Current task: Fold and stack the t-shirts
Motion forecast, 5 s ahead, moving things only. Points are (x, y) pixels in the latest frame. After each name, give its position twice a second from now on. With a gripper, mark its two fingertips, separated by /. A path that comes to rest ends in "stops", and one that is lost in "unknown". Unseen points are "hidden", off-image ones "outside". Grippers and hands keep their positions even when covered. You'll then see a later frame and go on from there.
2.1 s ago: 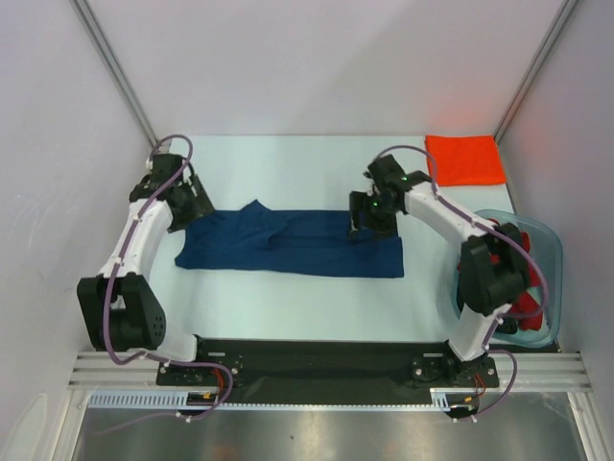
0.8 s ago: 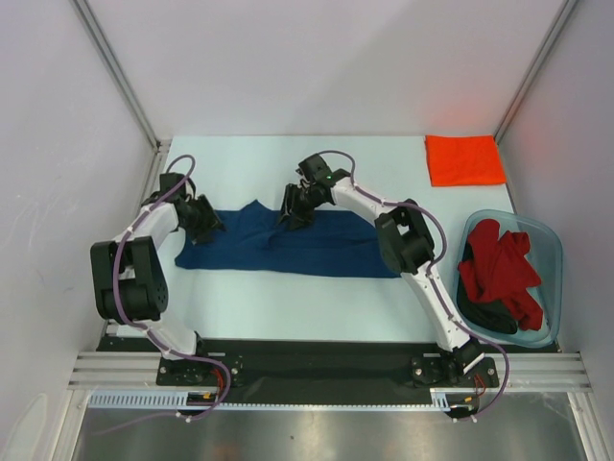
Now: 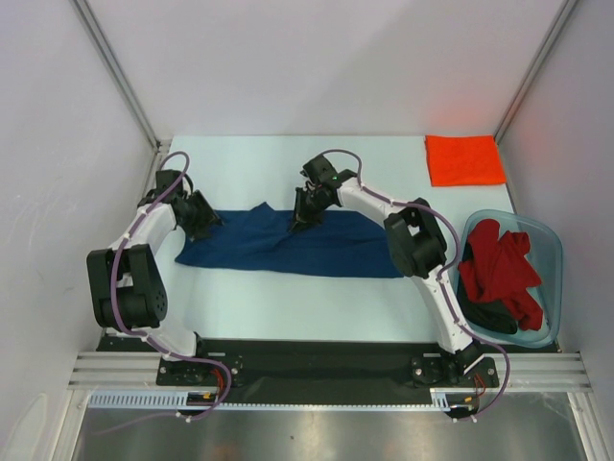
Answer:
robot's left gripper: (210, 234)/(222, 224) (185, 244)/(202, 230) (180, 252)/(199, 242) (189, 264)/(191, 263) (177, 270)/(185, 266) (181, 242)/(192, 233) (216, 238)/(221, 233) (215, 246)/(220, 241) (204, 248)/(216, 238) (210, 242)/(236, 223) (225, 242)/(246, 220)
robot's right gripper: (290, 232)/(290, 232) (291, 230)/(301, 232) (310, 238)/(330, 239) (345, 260)/(355, 261) (360, 263)/(364, 265) (339, 245)/(354, 247) (265, 228)/(274, 229) (256, 260)/(256, 260) (283, 252)/(284, 253) (331, 218)/(354, 214) (325, 242)/(345, 223)

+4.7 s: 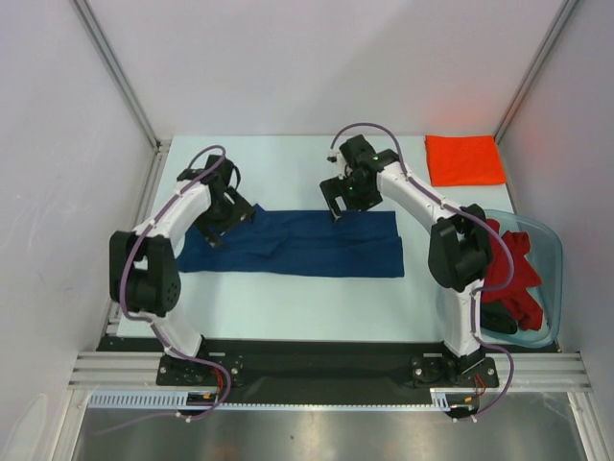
navy blue t-shirt: (291, 243) (291, 243) (291, 243) (291, 243) (291, 247) (289, 251) (288, 257) (290, 261) (291, 263) (292, 264) (286, 265)
robot's left gripper: (225, 246)/(249, 225) (230, 244)/(247, 222) (233, 253)/(247, 233) (232, 254)/(249, 236) (230, 238)/(256, 230) (242, 228)/(267, 224) (247, 209)/(274, 206) (237, 221)/(261, 205) (244, 233)/(263, 216) (244, 233)/(262, 218) (248, 225)/(265, 211)
robot's right gripper: (335, 221)/(360, 211) (321, 244)/(336, 221) (317, 255)/(327, 232) (317, 256)/(329, 235) (315, 266)/(331, 246) (297, 279)/(320, 264) (283, 303)/(307, 289) (327, 287)/(346, 263) (336, 287)/(350, 267) (338, 293)/(356, 272) (315, 329)/(341, 317)

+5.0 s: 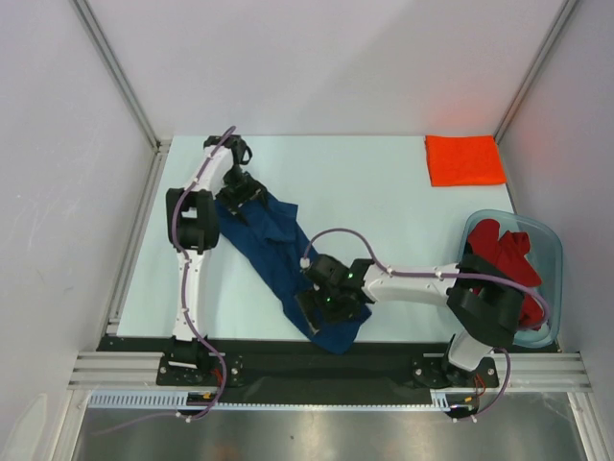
navy blue t-shirt: (286, 265) (285, 260) (285, 260) (285, 260) (285, 260) (285, 260) (291, 250) (312, 239) stops
robot's left gripper: (248, 225)/(265, 211) (240, 194)/(262, 180) (212, 187)/(239, 172) (200, 227)/(220, 209) (214, 228)/(229, 208) (222, 217)/(230, 202) (245, 188)/(246, 187) (291, 171)/(294, 167) (274, 171)/(284, 159) (295, 177)/(306, 167) (293, 173)/(293, 173)
robot's right gripper: (311, 334)/(337, 322) (297, 294)/(323, 280) (281, 199)/(303, 187) (274, 191)/(292, 187) (268, 192)/(280, 192) (273, 193)/(273, 193) (297, 179)/(297, 179) (344, 173)/(344, 173) (346, 169)/(361, 173) (344, 163)/(358, 166) (350, 166)/(350, 166)

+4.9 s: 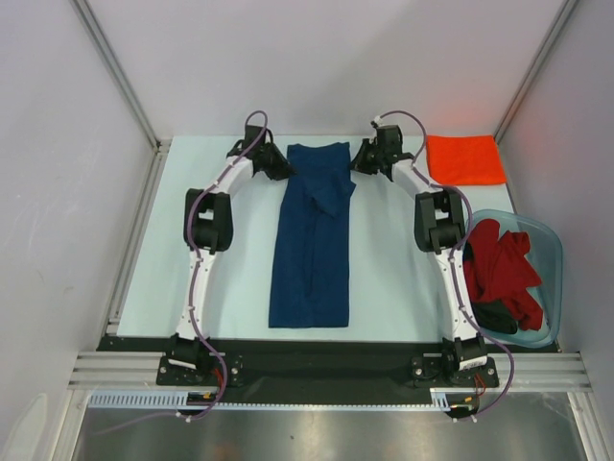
robot's left gripper: (294, 174)/(295, 173) (285, 171)/(293, 163) (262, 189)/(275, 181) (263, 218)/(276, 213) (254, 260)/(267, 255) (254, 270)/(267, 265) (254, 268)/(267, 264) (247, 278)/(260, 273) (245, 281)/(259, 277) (252, 293)/(268, 287) (263, 314)/(280, 307)
robot's right gripper: (349, 168)/(349, 168) (346, 160)/(356, 163) (351, 169)/(368, 174) (342, 174)/(342, 174) (311, 194)/(311, 194) (313, 204)/(322, 207) (302, 281)/(315, 276) (301, 296)/(309, 294) (309, 305)/(309, 305) (309, 302)/(329, 301) (359, 315)/(375, 319)

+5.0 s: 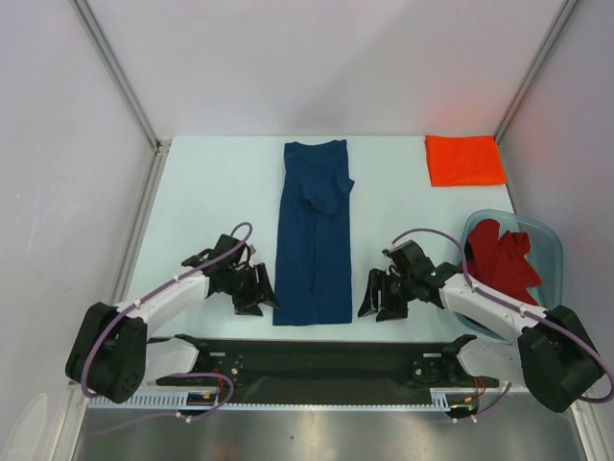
navy blue t-shirt: (314, 234) (314, 234) (314, 234) (315, 237) (317, 244) (319, 232) (319, 217) stops
robot's left gripper: (263, 313)/(279, 306) (271, 320)/(285, 312) (274, 321)/(286, 313) (278, 322)/(281, 320) (281, 329)/(281, 329) (273, 305)/(273, 305) (284, 233)/(284, 233) (281, 222)/(281, 222) (283, 221)/(284, 221) (267, 214)/(277, 211) (298, 240)/(300, 239)
robot's right gripper: (359, 314)/(375, 318) (356, 321)/(365, 324) (349, 317)/(359, 322) (345, 318)/(351, 320) (349, 332)/(349, 332) (354, 309)/(354, 309) (345, 245)/(345, 245) (345, 230)/(345, 230) (349, 226)/(349, 226) (347, 224)/(358, 229) (327, 230)/(327, 230)

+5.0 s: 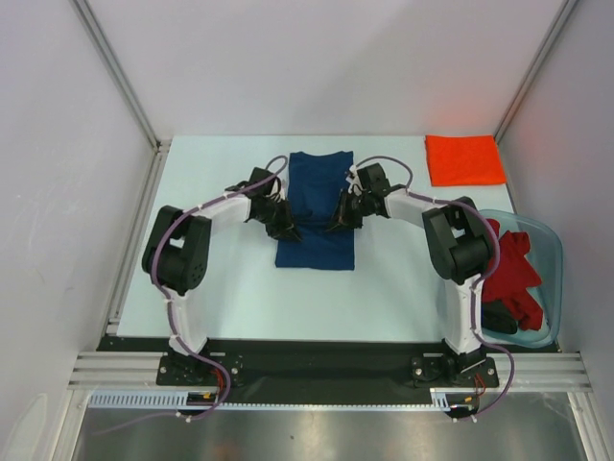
navy blue t-shirt: (318, 212) (318, 212) (318, 212) (318, 212) (318, 213) (318, 213) (318, 213) (318, 213) (318, 213) (324, 248) (325, 248)
robot's left gripper: (299, 240)/(301, 239) (306, 211)/(308, 210) (294, 200)/(298, 198) (291, 254)/(294, 252) (273, 264)/(279, 261) (264, 286)/(282, 277) (271, 281)/(286, 271) (275, 275)/(283, 269) (280, 268)/(280, 268) (277, 311)/(277, 311) (284, 275)/(284, 275)
robot's right gripper: (326, 230)/(326, 230) (332, 208)/(332, 208) (344, 202)/(344, 202) (330, 257)/(330, 257) (358, 273)/(358, 273) (352, 275)/(362, 281) (345, 268)/(353, 276) (344, 268)/(351, 275) (347, 272)/(347, 272) (362, 318)/(362, 318) (365, 293)/(365, 293)

